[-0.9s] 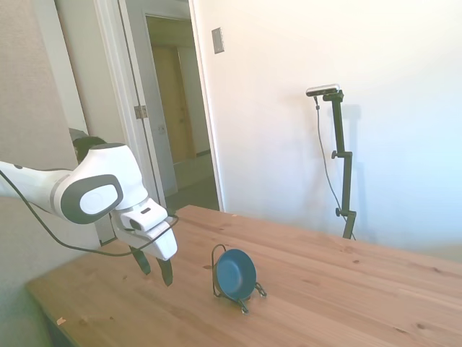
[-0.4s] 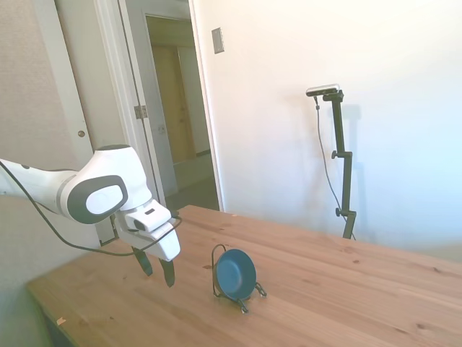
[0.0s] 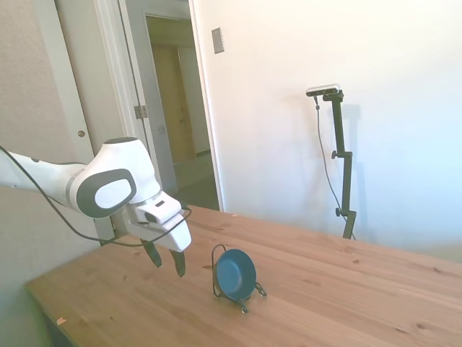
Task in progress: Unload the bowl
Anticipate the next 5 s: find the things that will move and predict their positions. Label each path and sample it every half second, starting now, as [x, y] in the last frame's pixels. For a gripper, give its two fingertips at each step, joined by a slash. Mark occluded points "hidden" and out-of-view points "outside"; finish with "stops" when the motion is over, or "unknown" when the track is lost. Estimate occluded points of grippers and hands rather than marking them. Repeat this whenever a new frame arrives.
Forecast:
blue bowl: [235, 275] [235, 275] [235, 275] [235, 275] [235, 275] [235, 275] [235, 275] [236, 273] [222, 275] [198, 280] [191, 285]
gripper: [183, 271]/[162, 262] [202, 256]/[175, 249] [206, 258]/[177, 251] [229, 258]/[199, 253] [233, 265]/[202, 260] [224, 271]/[195, 266] [222, 273]/[208, 271] [217, 272]/[214, 271] [211, 259]/[210, 259] [175, 268]/[175, 268] [173, 284]/[173, 284]

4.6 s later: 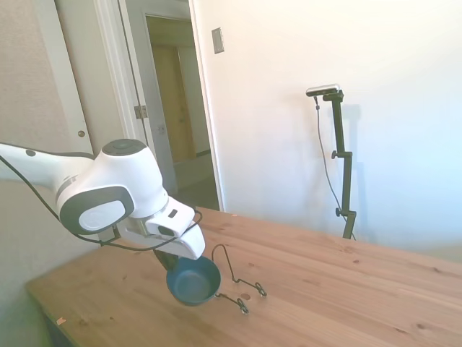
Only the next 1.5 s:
blue bowl: [193, 280] [191, 286] [188, 292] [186, 297]
gripper: [173, 272]/[173, 272] [173, 284]/[173, 284] [172, 285]/[172, 285] [179, 291]/[171, 286]

